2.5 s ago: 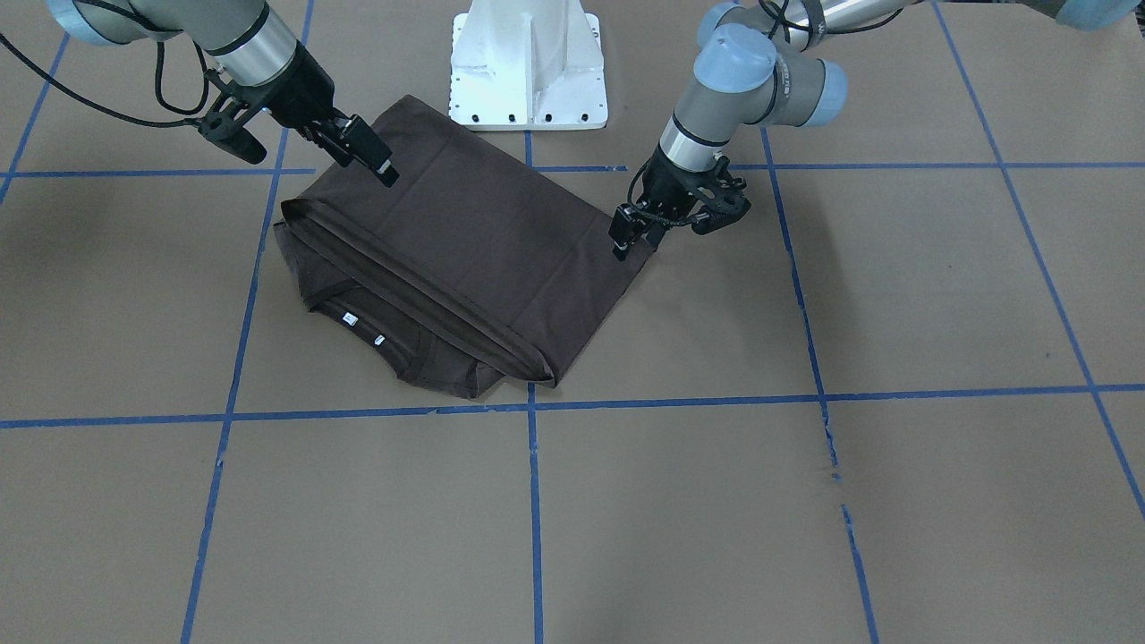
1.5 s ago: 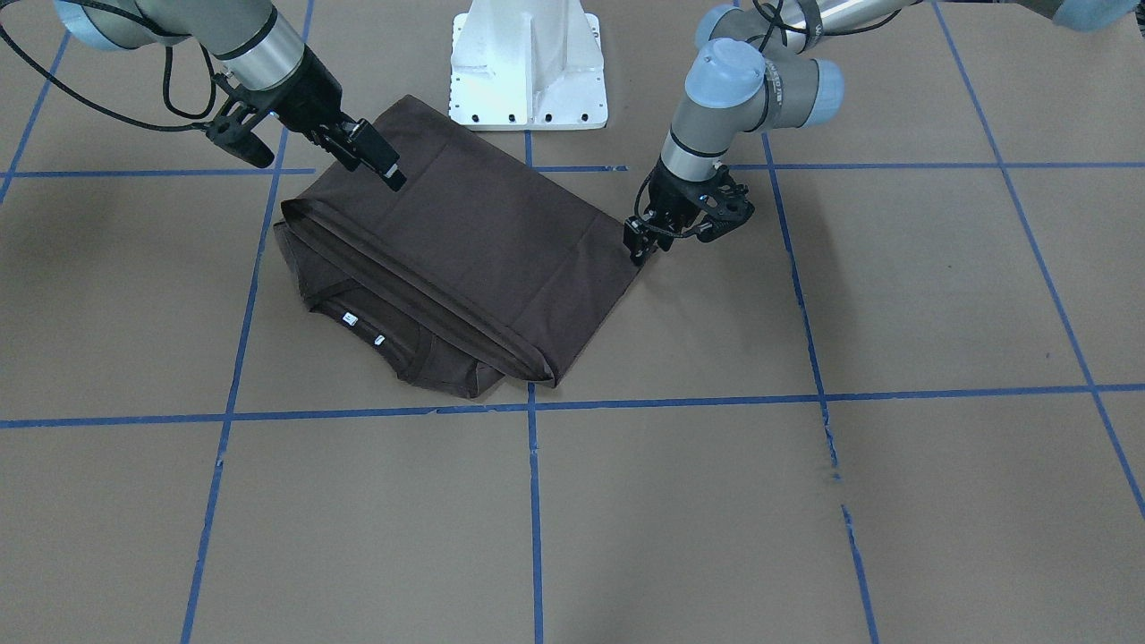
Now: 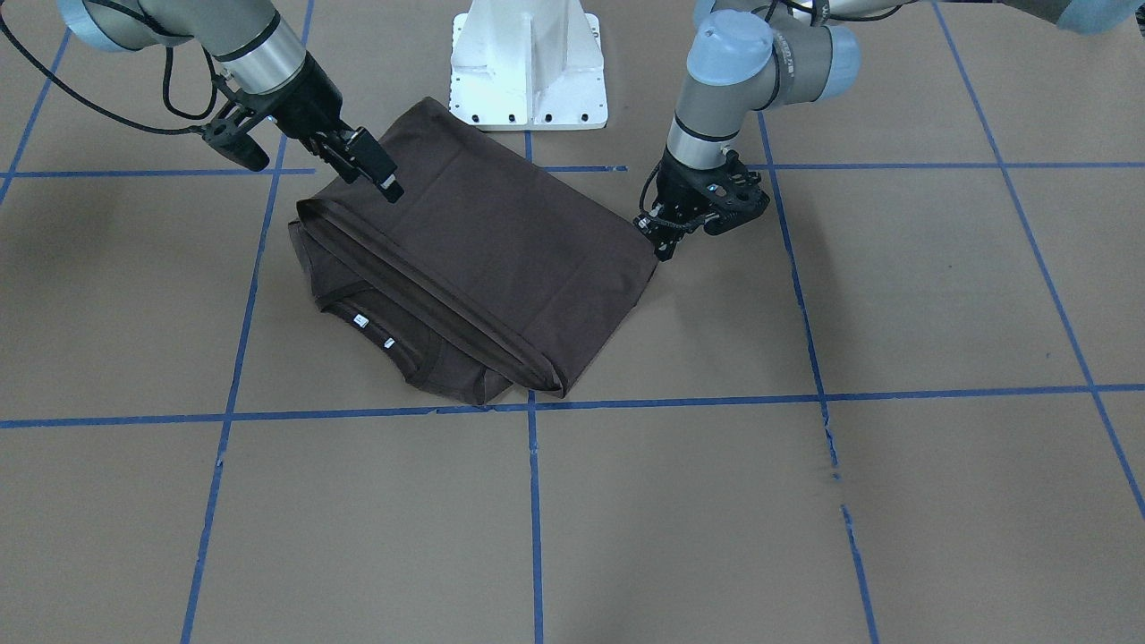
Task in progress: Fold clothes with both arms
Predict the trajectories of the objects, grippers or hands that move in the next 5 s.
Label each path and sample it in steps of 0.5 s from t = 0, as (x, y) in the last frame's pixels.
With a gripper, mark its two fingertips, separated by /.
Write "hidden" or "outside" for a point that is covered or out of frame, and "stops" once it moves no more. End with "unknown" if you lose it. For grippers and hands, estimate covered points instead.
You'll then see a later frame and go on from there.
dark brown T-shirt: (467, 256) (490, 307) (504, 347) (510, 372) stops
robot's left gripper: (662, 258)/(661, 259) (674, 377)/(673, 377) (642, 495)/(641, 496) (634, 528)/(628, 529) (689, 430)/(646, 435) (697, 407)/(654, 412) stops
robot's right gripper: (398, 199)/(358, 181) (397, 208)/(357, 192) (412, 207)/(372, 193) (441, 215)/(398, 201) (472, 223)/(423, 212) (479, 224)/(421, 220) (467, 235)/(409, 232) (428, 236)/(368, 234) (432, 229)/(373, 222) (452, 225)/(420, 212) (451, 227)/(427, 213)

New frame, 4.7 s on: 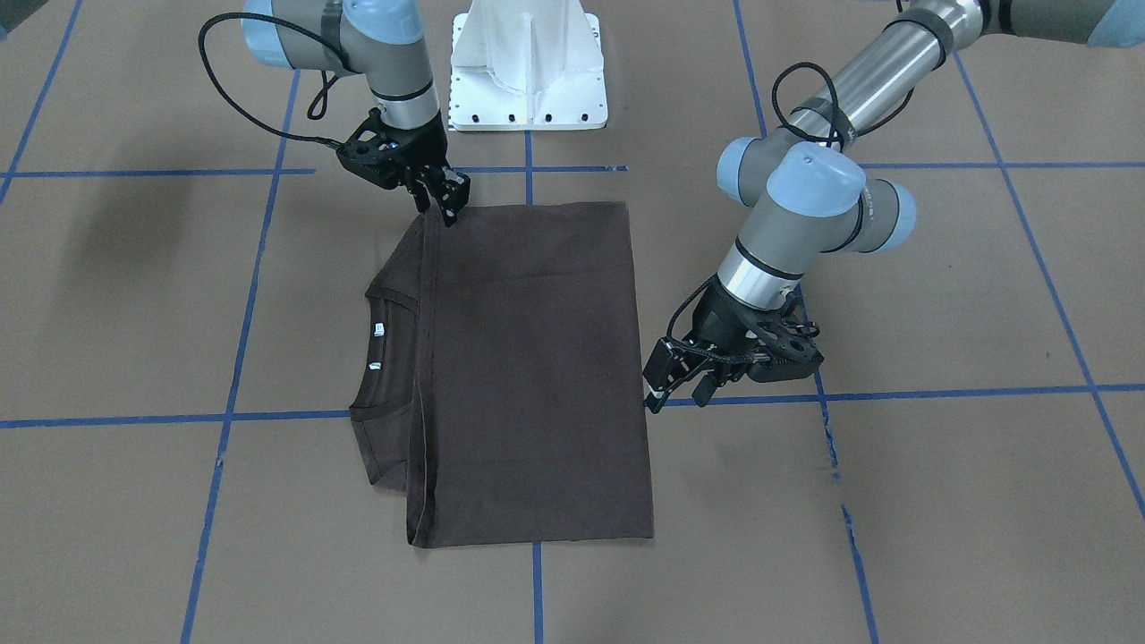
robot's left gripper: (696, 404)/(652, 409) (696, 404)/(653, 410) (696, 404)/(653, 410) (696, 404)/(653, 409) (699, 399)/(656, 404) (707, 383)/(666, 386) (670, 291)/(631, 295) (640, 223)/(609, 231) (635, 200)/(608, 209) (629, 198)/(605, 206) (623, 198)/(604, 204)
robot's right gripper: (452, 225)/(426, 212) (449, 228)/(426, 213) (442, 230)/(419, 215) (440, 229)/(417, 214) (433, 225)/(427, 220) (435, 219)/(432, 217) stops

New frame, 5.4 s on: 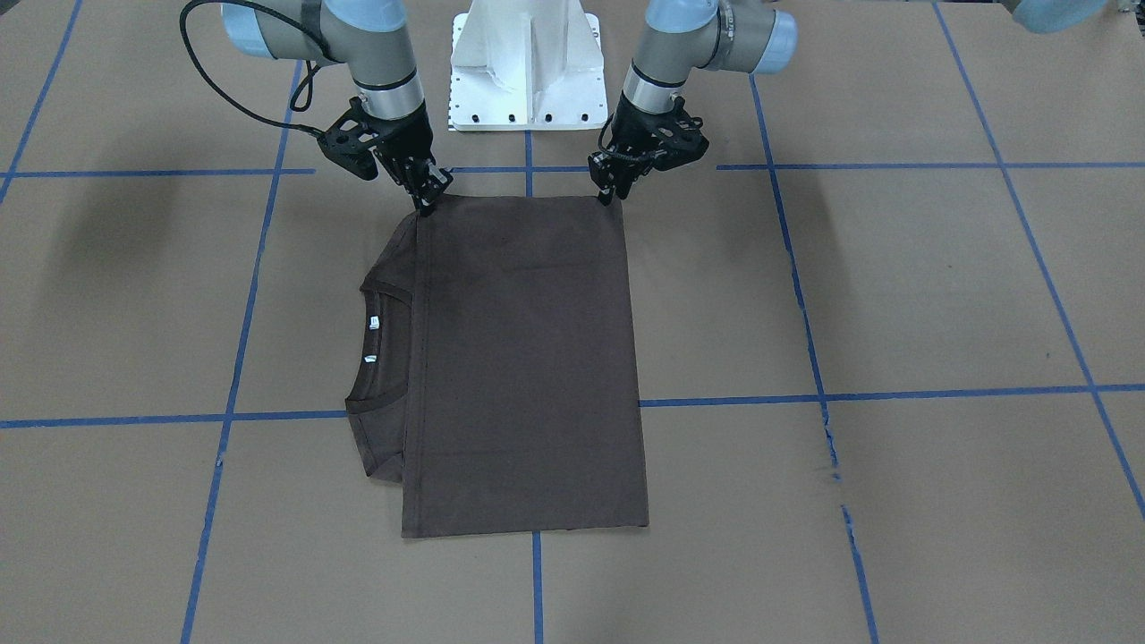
dark brown T-shirt: (506, 365) (507, 345) (509, 326) (510, 306) (510, 323) (511, 341) (512, 359) (511, 363) stops
robot's left gripper: (618, 199)/(602, 205) (607, 201)/(606, 201) (603, 193)/(603, 193) (605, 132)/(604, 132) (599, 135)/(598, 135) (627, 207)/(627, 207) (634, 275)/(633, 275) (638, 312)/(637, 312) (658, 398)/(656, 399) (728, 447)/(686, 458) (823, 380)/(759, 377)
robot's right gripper: (428, 215)/(426, 213) (428, 215)/(425, 213) (430, 212)/(427, 210) (415, 169)/(412, 168) (412, 174)/(410, 173) (414, 248)/(411, 246) (424, 320)/(421, 318) (426, 347)/(424, 345) (435, 406)/(430, 402) (402, 499)/(364, 471) (210, 501)/(157, 472)

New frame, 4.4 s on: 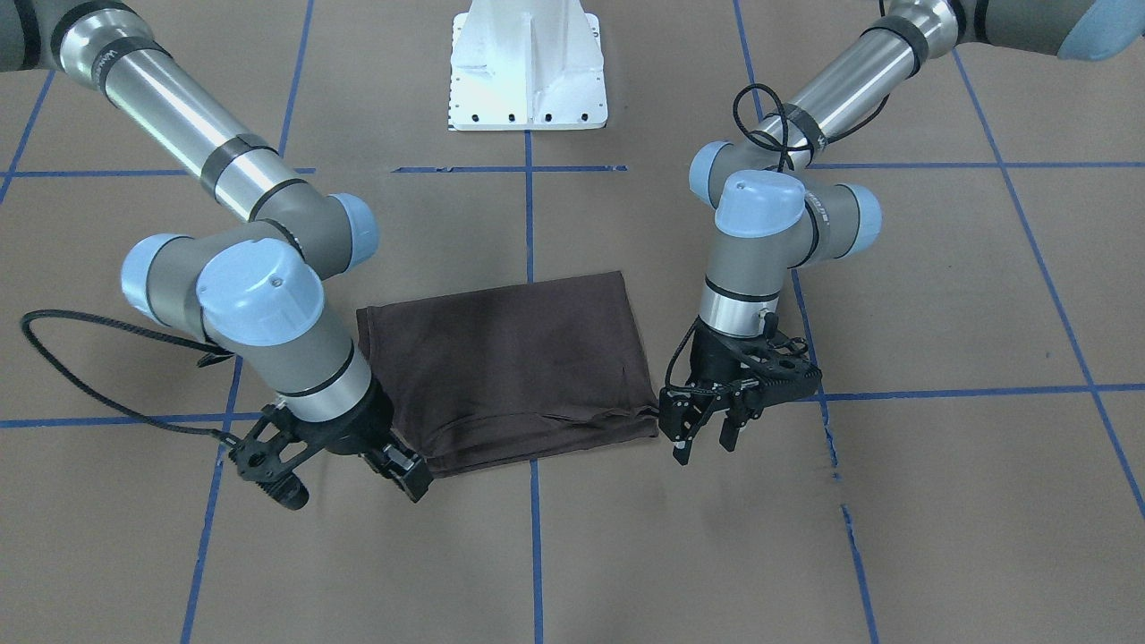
robot's left gripper: (721, 451)/(685, 461) (791, 390)/(729, 391) (1062, 344)/(986, 325) outside outside outside outside outside/(1137, 250) outside/(1128, 251) stops
robot's right gripper: (422, 492)/(389, 467) (268, 503)/(217, 470) outside outside outside outside outside outside outside outside outside

